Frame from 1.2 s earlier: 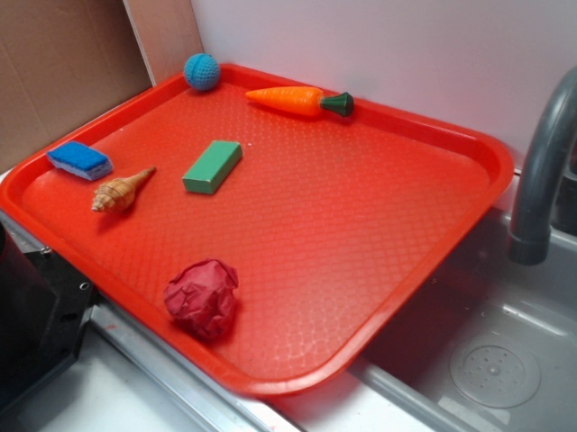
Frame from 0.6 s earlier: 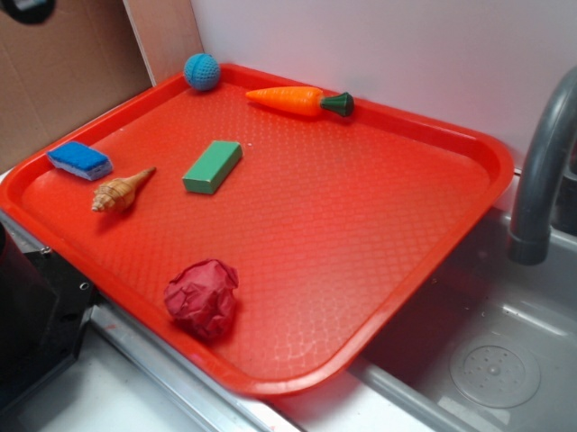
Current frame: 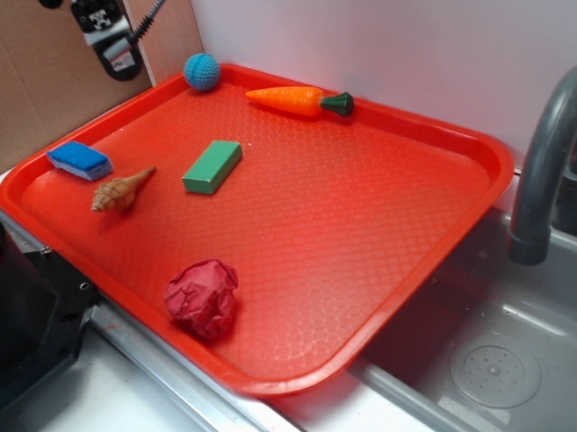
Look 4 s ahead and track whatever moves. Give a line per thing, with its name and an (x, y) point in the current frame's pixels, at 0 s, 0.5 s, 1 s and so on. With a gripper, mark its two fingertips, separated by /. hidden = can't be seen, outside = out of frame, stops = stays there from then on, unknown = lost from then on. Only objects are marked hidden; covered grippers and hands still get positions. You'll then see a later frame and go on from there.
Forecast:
orange toy carrot: (298, 101) (298, 101) (298, 101) (298, 101) (299, 101) (301, 104) (302, 108) (295, 100) (265, 68)
robot's right gripper: (126, 33)/(143, 67) (201, 62)/(216, 97) (203, 60)/(218, 95) (254, 64)/(276, 100) (279, 80)/(304, 115) (288, 90)/(304, 123) (286, 102)/(301, 133) (290, 115)/(298, 136) (244, 75)/(261, 91)

